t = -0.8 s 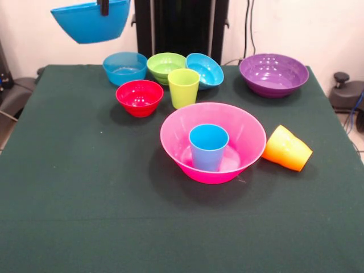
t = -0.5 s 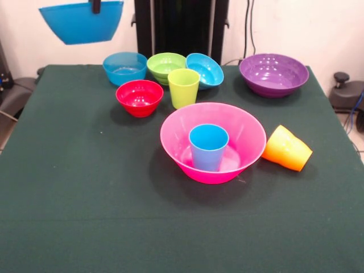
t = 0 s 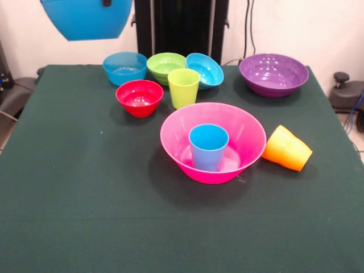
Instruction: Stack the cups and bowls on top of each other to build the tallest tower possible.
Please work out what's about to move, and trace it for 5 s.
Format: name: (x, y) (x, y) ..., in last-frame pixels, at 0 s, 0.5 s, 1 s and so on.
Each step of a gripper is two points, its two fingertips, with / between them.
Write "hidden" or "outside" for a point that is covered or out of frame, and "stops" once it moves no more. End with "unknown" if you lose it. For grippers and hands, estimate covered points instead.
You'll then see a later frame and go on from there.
large blue bowl: (87, 16) (117, 21) (140, 47) (160, 65) (180, 61) (188, 62) (179, 71) (174, 91) (187, 107) (207, 112) (217, 101)
gripper: (104, 5)/(104, 5) (135, 6)/(135, 6) (158, 29)/(158, 29) (176, 53)/(176, 53) (195, 51)/(195, 51) (211, 49)/(211, 49) (190, 63)/(190, 63) (185, 87)/(185, 87) (195, 104)/(195, 104) (220, 110)/(220, 110) (236, 101)/(236, 101)

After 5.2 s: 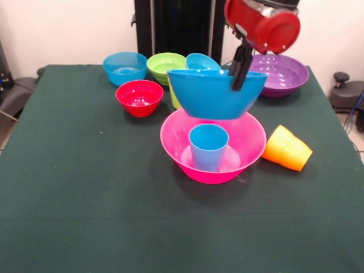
large blue bowl: (217, 93) (202, 91) (195, 100) (198, 107) (205, 114) (211, 123) (208, 122) (208, 124) (206, 121) (197, 115) (191, 116)
gripper: (232, 88)/(232, 88) (212, 79)/(212, 79) (204, 90)/(204, 90) (208, 100)/(208, 100) (217, 108)/(217, 108) (223, 119)/(223, 119) (221, 129)/(221, 129) (221, 129)/(221, 129) (220, 129)/(220, 129) (212, 128)/(212, 128) (203, 133)/(203, 133)

